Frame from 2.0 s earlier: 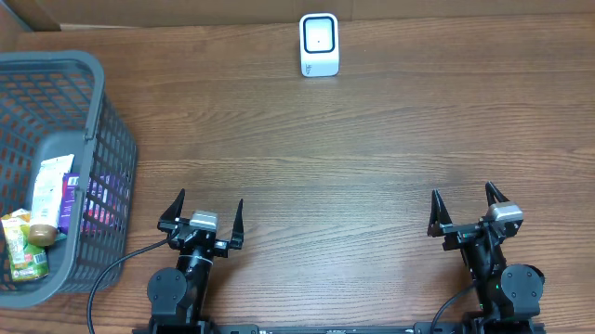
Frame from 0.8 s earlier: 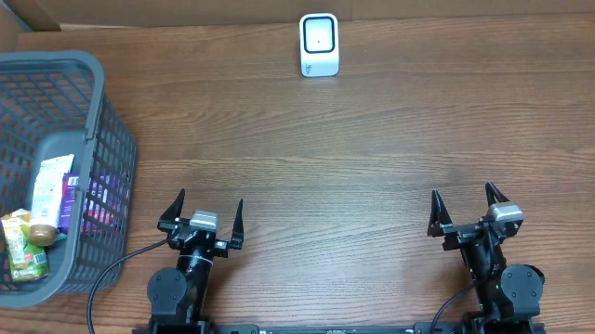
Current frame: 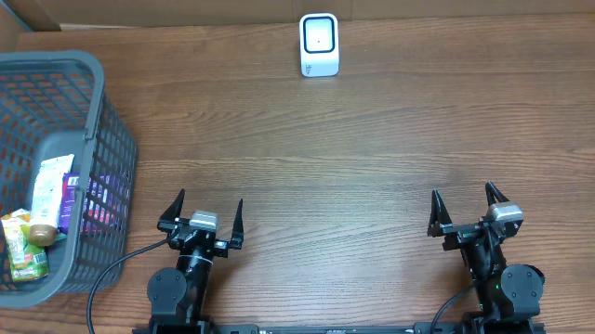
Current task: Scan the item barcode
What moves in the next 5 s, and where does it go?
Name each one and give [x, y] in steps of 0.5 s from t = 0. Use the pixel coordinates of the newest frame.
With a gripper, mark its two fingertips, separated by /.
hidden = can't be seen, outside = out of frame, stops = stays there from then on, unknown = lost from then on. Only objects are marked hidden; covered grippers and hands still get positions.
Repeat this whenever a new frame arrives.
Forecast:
robot's left gripper: [186, 191]/[236, 201] [186, 191]/[236, 201] [186, 191]/[236, 200] [173, 185]/[229, 195] [157, 153]/[219, 166] [146, 113]/[211, 128] [149, 95]/[212, 109] [84, 116]/[144, 96] outside/[20, 165] [42, 238]/[68, 193] [79, 247]/[99, 208]
robot's right gripper: [436, 191]/[486, 184] [436, 191]/[486, 184] [437, 189]/[487, 182] [445, 185]/[499, 175] [467, 187]/[529, 176] [480, 154]/[547, 143] [464, 126]/[525, 121] [433, 135]/[483, 131] [430, 135]/[479, 132] stops

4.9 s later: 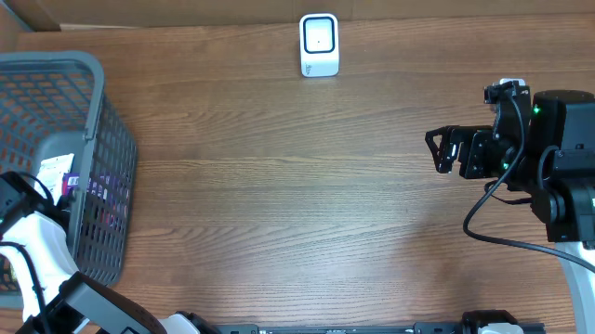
purple package: [90, 204] [93, 205] [93, 207] [93, 208] [93, 208] [95, 207] [76, 190] [47, 166] [85, 115] [262, 121] [336, 164]
green and yellow pouch: [25, 246] [27, 248] [30, 249] [31, 249] hidden [31, 250] [35, 253] [39, 256] stops
robot's left gripper: [76, 248]/[97, 208] [97, 226]/[98, 223] [70, 212]/[71, 212] outside/[10, 148] [63, 226]/[88, 182] [89, 247]/[109, 204] [102, 215]/[102, 213] [82, 202]/[82, 201] [76, 120]/[77, 119] [263, 125]/[264, 125] [322, 172]/[341, 173]

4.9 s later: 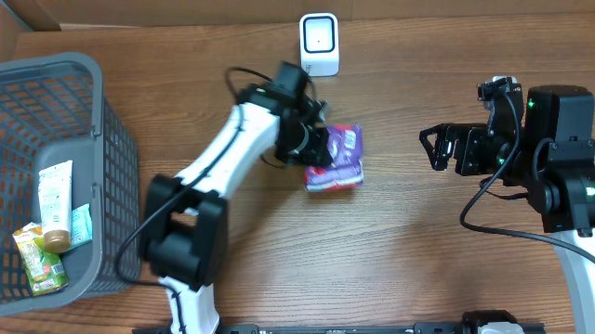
purple package: [334, 159] [341, 180] stops
white tube with gold cap: [56, 206] [56, 206] hidden [56, 206] [56, 206] [56, 206] [56, 206] [58, 204] [62, 198] [36, 160] [62, 92]
robot's left gripper: [324, 162]/[326, 163] [288, 154]/[314, 152] [117, 136]/[164, 116] outside/[26, 148] [25, 192]/[59, 166] [46, 210]/[74, 188] [47, 215]/[80, 191] [36, 225]/[71, 202] [62, 217]/[67, 214] [44, 182]/[48, 179] [56, 103]/[59, 101]
robot's right gripper: [423, 136]/[470, 134] [422, 135]/[469, 132] [422, 135]/[468, 132] [422, 138]/[468, 136] [421, 138]/[467, 136] [415, 141]/[460, 141] stops

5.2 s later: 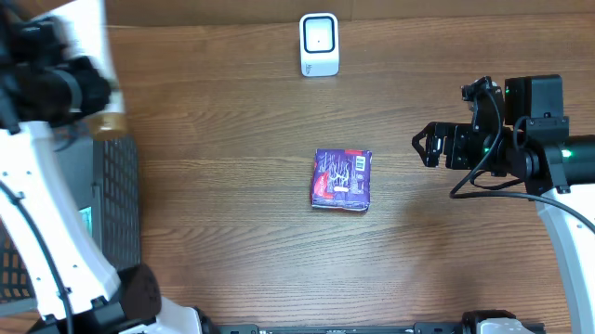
white tube with gold cap: [91, 63] [195, 94] [250, 138] [294, 173] stops
robot's left gripper: [117, 91]/[120, 90] [262, 141]/[265, 141] [285, 177]/[297, 176] [270, 158]/[286, 156] [101, 146]/[123, 131] [38, 219]/[70, 177] [64, 242]/[91, 205] [75, 249]/[101, 212] [75, 245]/[97, 214] [82, 232]/[82, 232] [59, 190]/[59, 190]

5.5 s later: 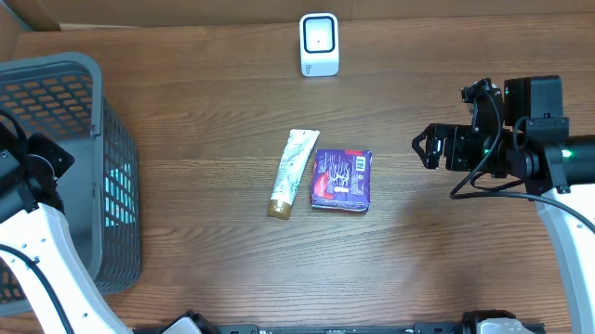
teal packet: [116, 196] [116, 196] [116, 196] [114, 195] [81, 173] [115, 127] [217, 153] [245, 176] [252, 193] stops
robot's left gripper: [36, 164]/[42, 159] [66, 187]/[100, 163] [96, 198]/[126, 179] [114, 187]/[118, 184] [91, 171]/[93, 170] [96, 101]/[98, 100] [232, 134]/[234, 134] [244, 186]/[265, 184] [202, 110]/[232, 104] [33, 180]/[62, 158] [32, 221]/[51, 199]

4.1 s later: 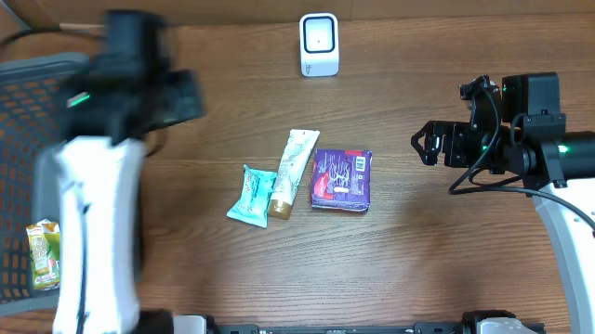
green and yellow pouch: [47, 254] hidden hidden hidden hidden hidden [77, 205] [79, 202] [79, 200] [66, 179] [91, 125]
robot's left gripper: [148, 112]/[182, 101] [20, 199]/[44, 176] [33, 235]/[60, 205] [36, 248]/[71, 221] [39, 251]/[75, 227] [63, 218]/[87, 202] [65, 185]/[103, 167] [68, 201]/[107, 192] [83, 208]/[97, 205] [81, 201]/[83, 200] [46, 102]/[48, 101]

